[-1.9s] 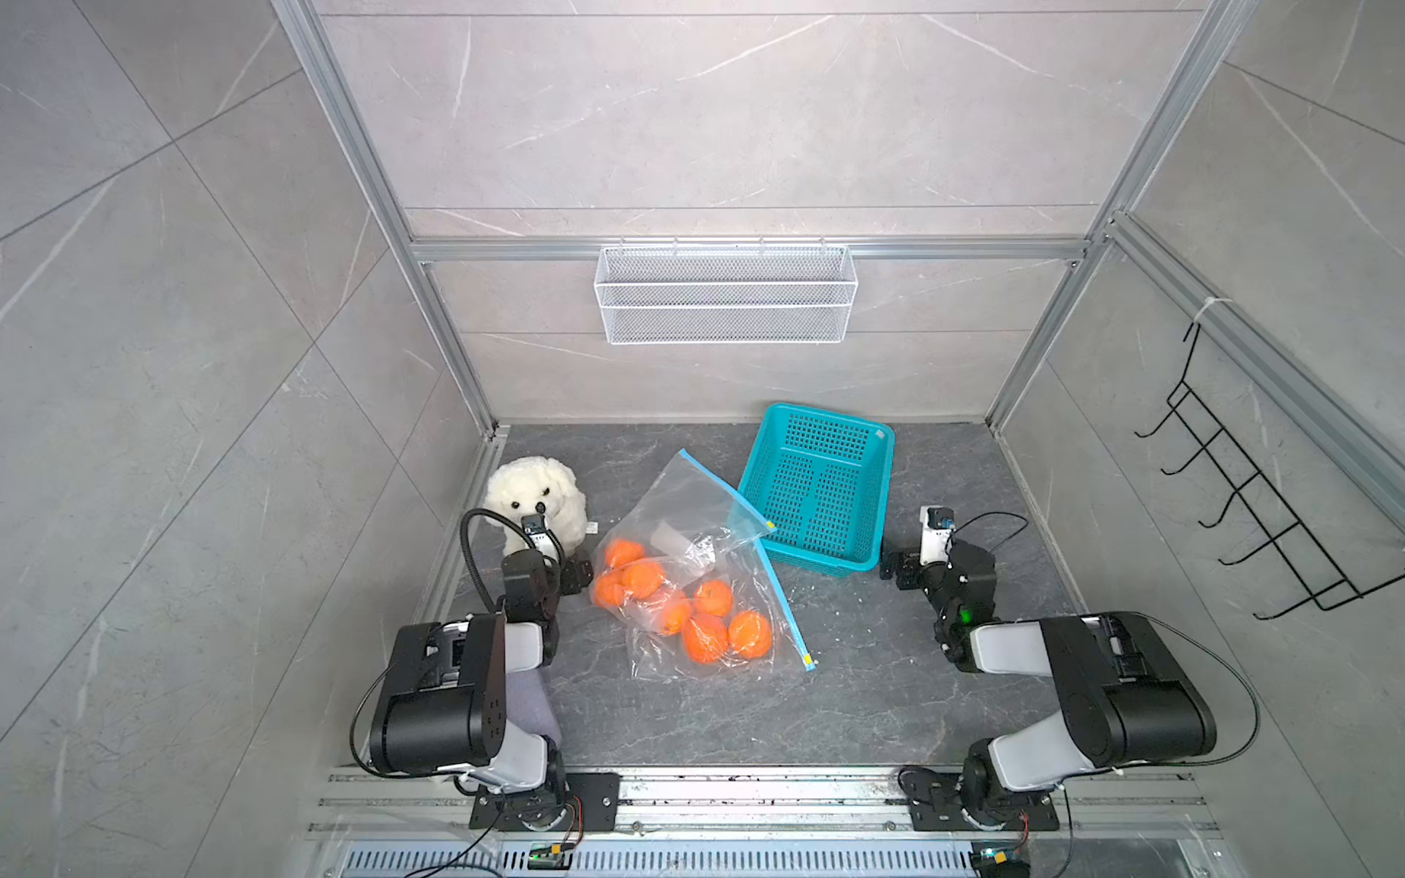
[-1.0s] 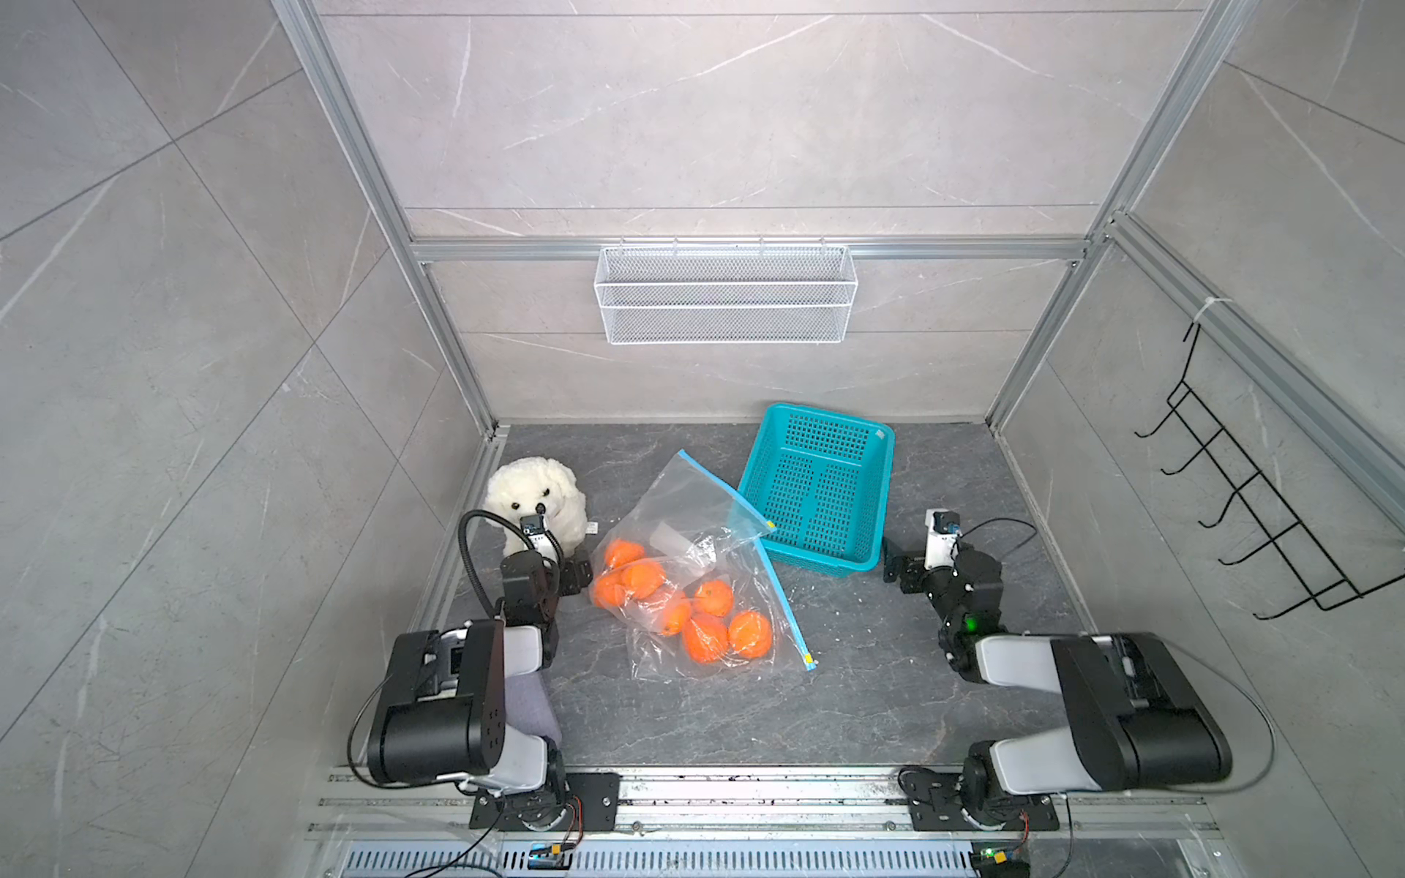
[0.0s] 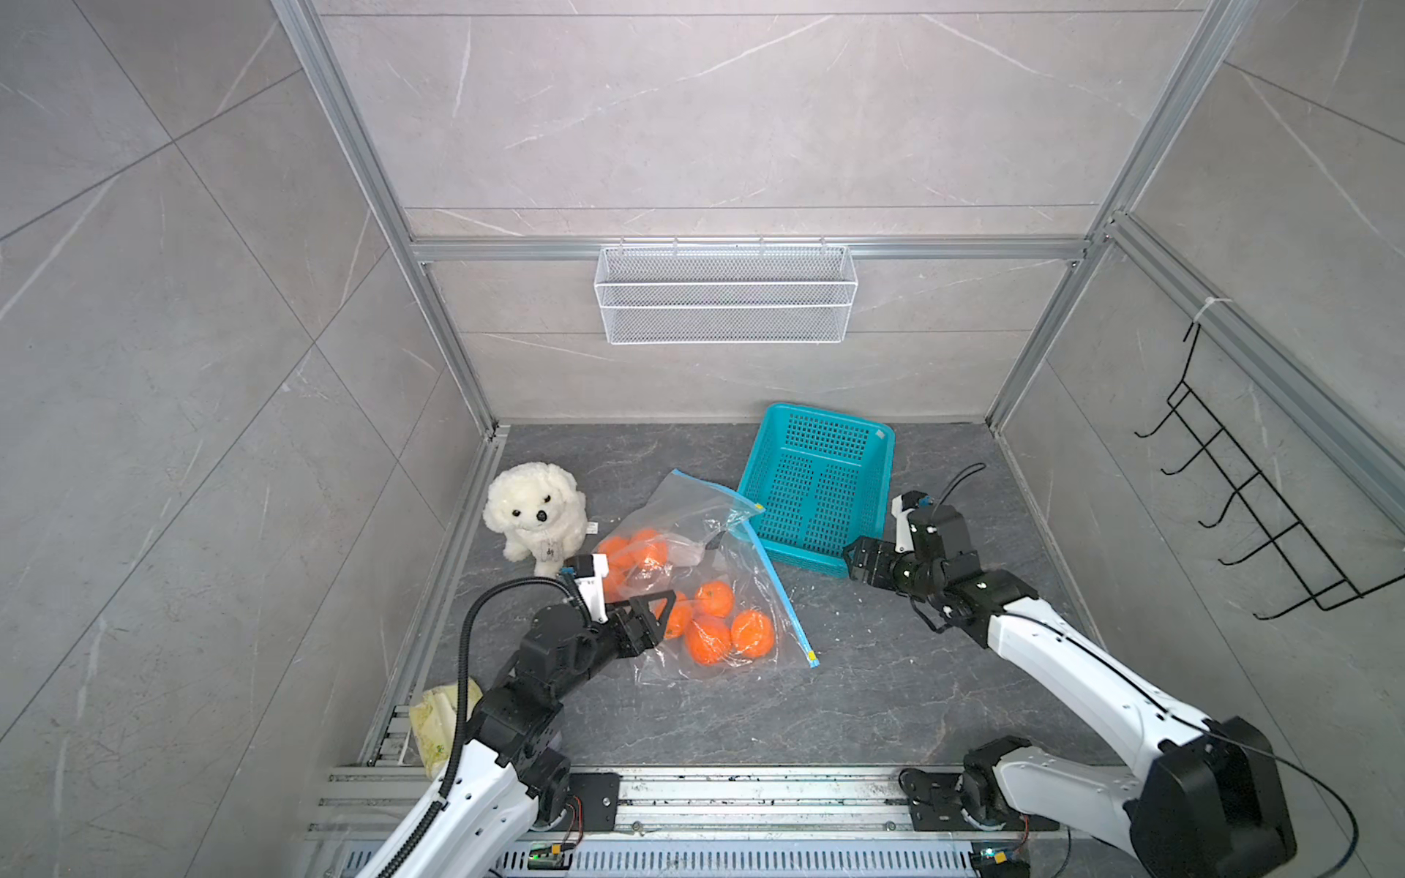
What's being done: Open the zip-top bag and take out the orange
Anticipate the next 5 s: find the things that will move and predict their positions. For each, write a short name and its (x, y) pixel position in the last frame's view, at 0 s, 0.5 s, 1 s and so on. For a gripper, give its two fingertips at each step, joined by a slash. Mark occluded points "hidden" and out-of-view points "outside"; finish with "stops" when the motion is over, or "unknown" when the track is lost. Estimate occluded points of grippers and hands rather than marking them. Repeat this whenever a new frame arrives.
teal plastic basket: (817, 485) (819, 489) (845, 503) stops
clear zip-top bag with blue seal: (713, 612) (711, 608) (689, 599) (688, 599) (687, 599) stops
orange: (751, 634) (751, 634) (724, 630) (722, 630) (720, 630) (720, 630) (718, 625) (709, 620) stops
orange: (707, 639) (709, 637) (683, 626) stops
orange: (672, 615) (674, 604) (659, 588) stops
robot's left gripper: (639, 602)/(672, 595) (657, 627)/(698, 620) (626, 614)/(665, 601) (643, 595)/(683, 596) (720, 627)/(755, 664) (749, 643)/(773, 674) (757, 644)/(758, 645) (717, 620)/(718, 621) stops
robot's right gripper: (846, 552)/(891, 562) (864, 558)/(912, 568) (913, 567)/(964, 586) (902, 550)/(957, 563) (848, 542)/(892, 537) (842, 548)/(883, 541) (831, 550)/(870, 538) (776, 545)/(797, 503) (718, 579)/(721, 518) (704, 632)/(697, 585) (704, 624)/(701, 602)

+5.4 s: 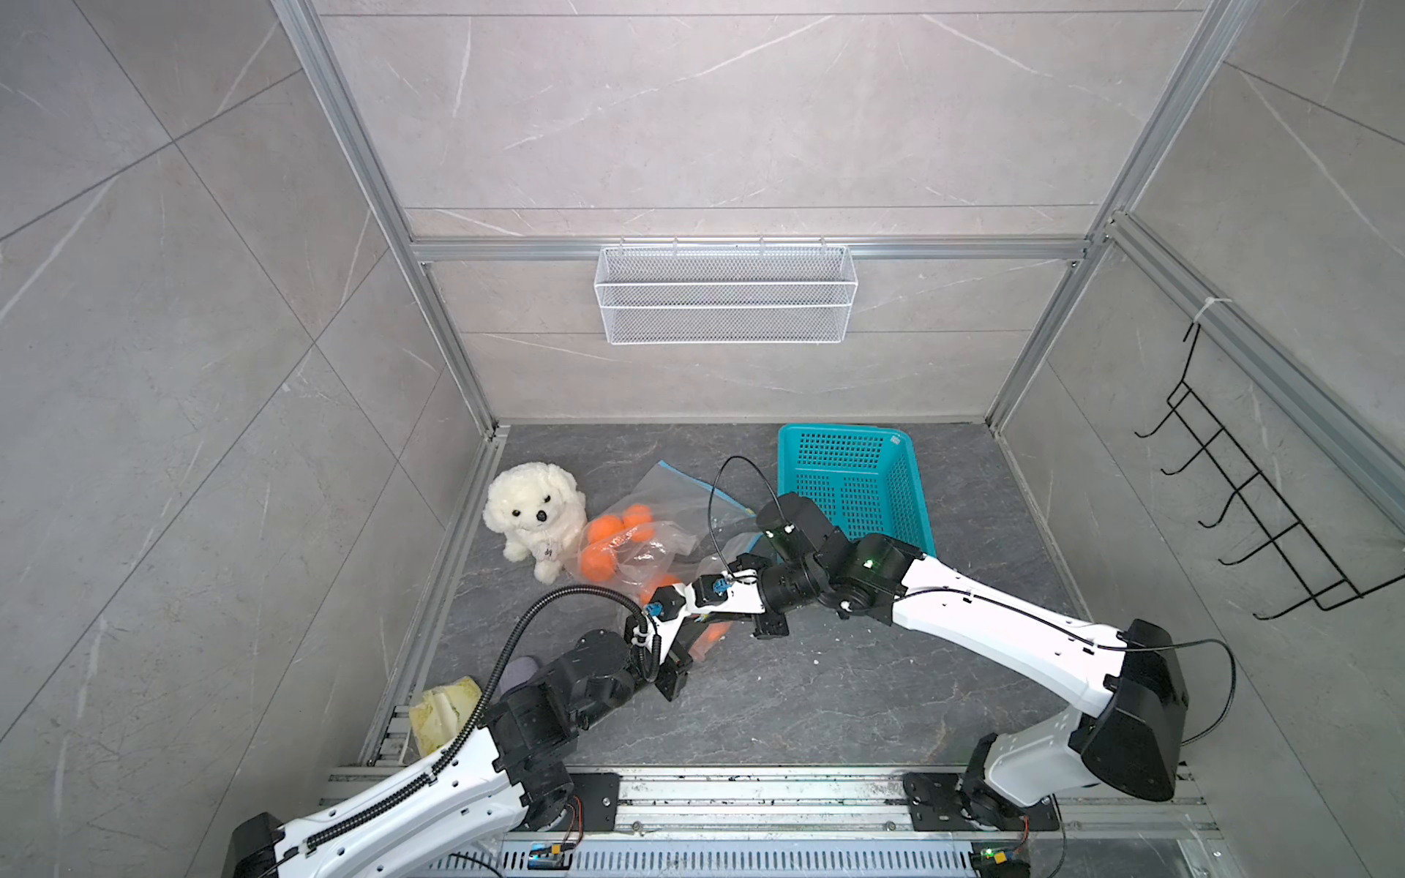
clear zip-top bag with blue seal: (676, 599) (677, 600) (679, 601) (681, 599) (689, 595) (695, 596) (697, 603) stops
robot's left gripper: (707, 621)/(708, 622) (699, 624)/(700, 625) (691, 618)/(692, 619) (678, 619)/(679, 620) (679, 616)/(693, 625) (686, 587)/(722, 606) (707, 566)/(734, 576) (722, 568)/(745, 577) (723, 578)/(749, 588) (731, 589)/(750, 595) (729, 588)/(755, 598)
robot's right gripper: (707, 619)/(706, 614) (703, 613)/(702, 609) (714, 576)/(715, 572) (750, 523)/(752, 519) (764, 512)/(766, 509) (760, 513)/(761, 510) (766, 531)/(768, 528) (767, 533)/(769, 530) (768, 534)/(770, 531) (768, 534)/(770, 531) (767, 546)/(769, 543)

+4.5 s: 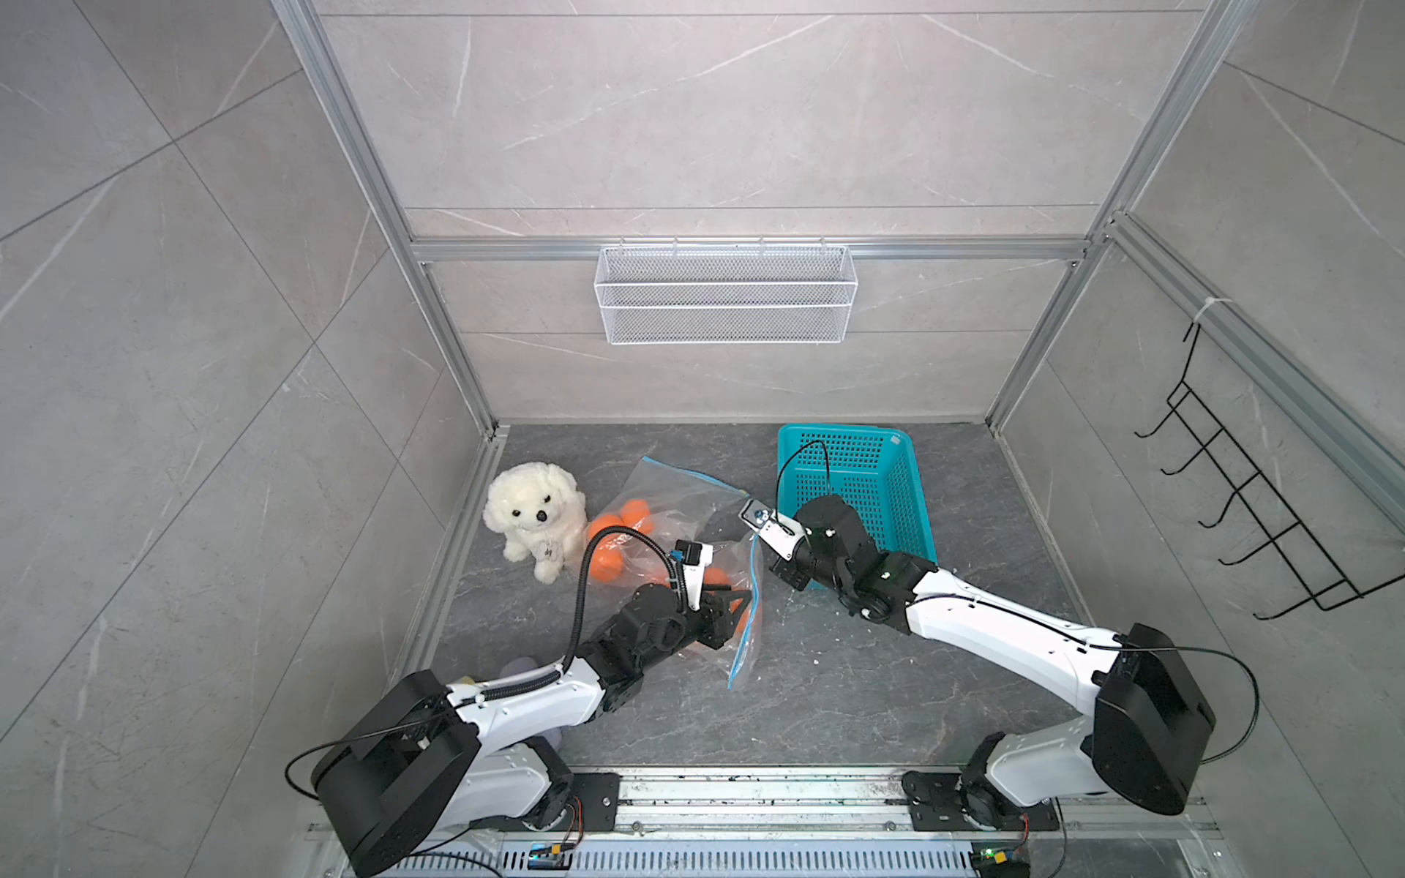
robot's left gripper: (731, 589)/(750, 595) (729, 588)/(755, 598) (740, 595)/(756, 602) (751, 599)/(752, 599) (751, 598)/(752, 599) (742, 599)/(743, 600) (710, 598)/(711, 598) (705, 610)/(706, 610) (723, 613)/(723, 614) stops
robot's right gripper: (768, 534)/(770, 531) (767, 546)/(769, 543) (766, 548)/(768, 545) (757, 557)/(776, 535) (745, 607)/(763, 586) (747, 591)/(748, 591) (771, 597)/(771, 596) (795, 616)/(799, 612) (771, 624)/(799, 578) (726, 653)/(733, 639) (718, 634)/(740, 604)

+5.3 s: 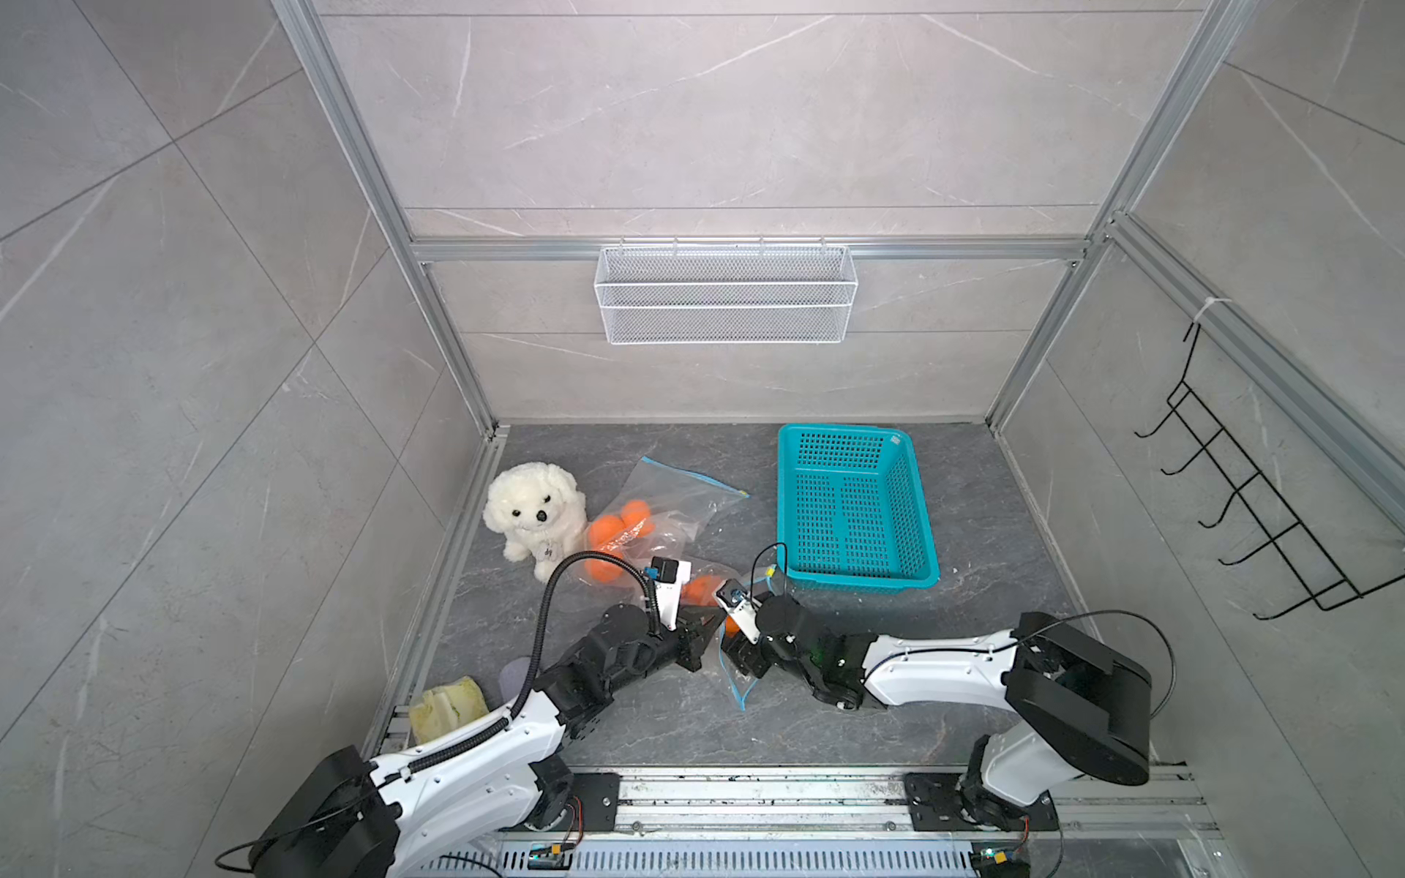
orange: (735, 628) (729, 624) (724, 620) (730, 623) (741, 627) (779, 586) (815, 545) stops
robot's right gripper: (717, 635)/(744, 603) (705, 617)/(732, 592) (705, 619)/(736, 593) (719, 628)/(740, 609) (728, 637)/(750, 616) (769, 577)/(796, 561) (798, 532)/(825, 523) (801, 549)/(827, 540) (795, 549)/(831, 538) (801, 539)/(838, 528) (794, 553)/(825, 541)

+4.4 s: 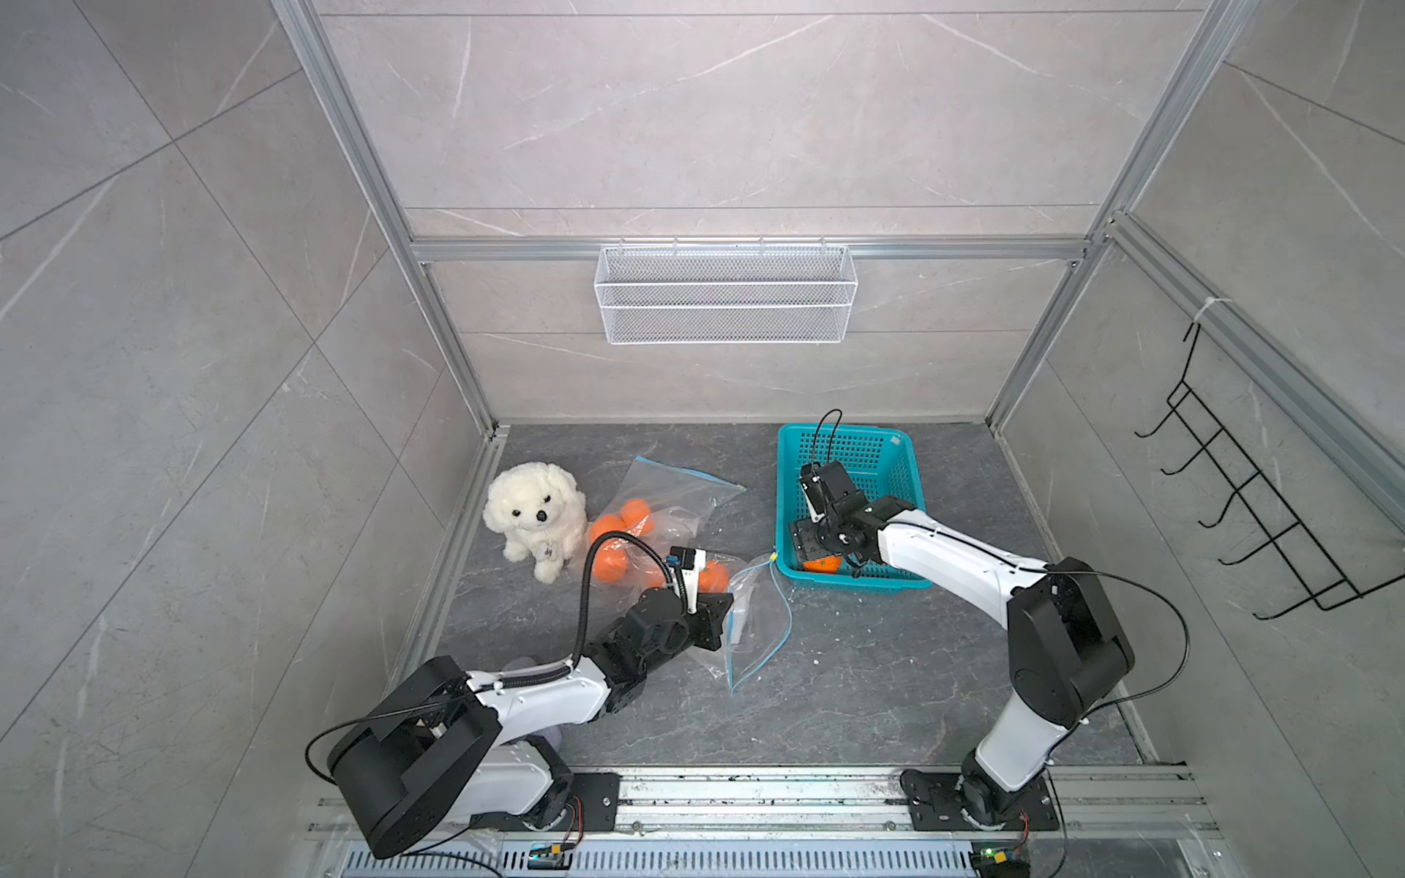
clear zip-top bag with blue seal: (722, 617) (715, 617) (708, 617) (702, 617) (698, 617) (694, 617) (691, 616) (690, 609) (697, 614) (705, 620) (709, 628)
orange: (692, 621) (690, 621) (688, 621) (687, 621) (688, 621) (689, 621) (689, 620) (687, 614) (715, 623) (742, 637) (740, 650)
robot's left gripper: (730, 597)/(731, 597) (729, 597)/(730, 597) (728, 587)/(729, 588) (709, 589)/(724, 594) (642, 593)/(672, 593) (655, 589)/(673, 589) (672, 598)/(673, 598) (660, 600)/(661, 600) (667, 610)/(668, 610) (663, 609)/(664, 609) (676, 608)/(693, 608)
robot's right gripper: (799, 540)/(837, 528) (803, 547)/(838, 536) (749, 618)/(759, 610) (722, 626)/(732, 618) (716, 632)/(731, 619) (714, 638)/(734, 618) (697, 642)/(717, 619) (675, 636)/(696, 608) (704, 650)/(726, 622) (742, 648)/(765, 623) (739, 664)/(760, 642)

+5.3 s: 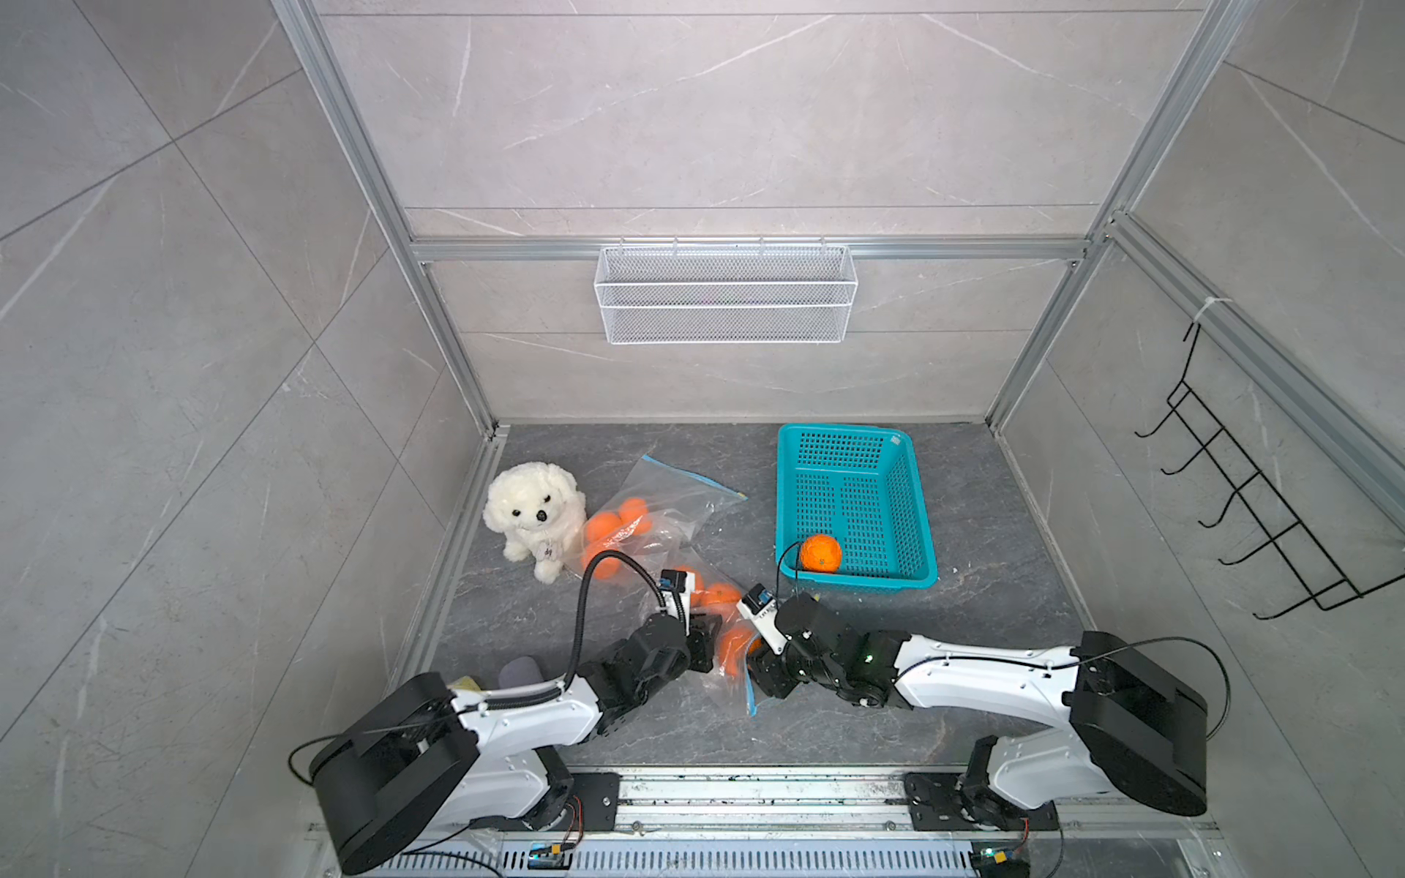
orange: (740, 650) (753, 641) (755, 641) (752, 641) (751, 641) (752, 636) (777, 626) (834, 574) (870, 549) (879, 560) (883, 560)
robot's left gripper: (704, 616)/(719, 618) (701, 611)/(706, 611) (700, 607)/(707, 608) (707, 610)/(714, 610) (706, 610)/(712, 610) (705, 612)/(710, 612) (702, 610)/(704, 610) (692, 600)/(706, 600) (689, 592)/(718, 595) (698, 590)/(727, 595) (700, 585)/(730, 590)
robot's right gripper: (740, 664)/(761, 644) (767, 647)/(783, 633) (778, 655)/(791, 644) (740, 653)/(773, 624) (736, 647)/(769, 619) (736, 647)/(760, 626) (762, 651)/(787, 628) (823, 564)/(857, 554) (857, 551)/(891, 547) (860, 561)/(893, 557) (858, 552)/(903, 549)

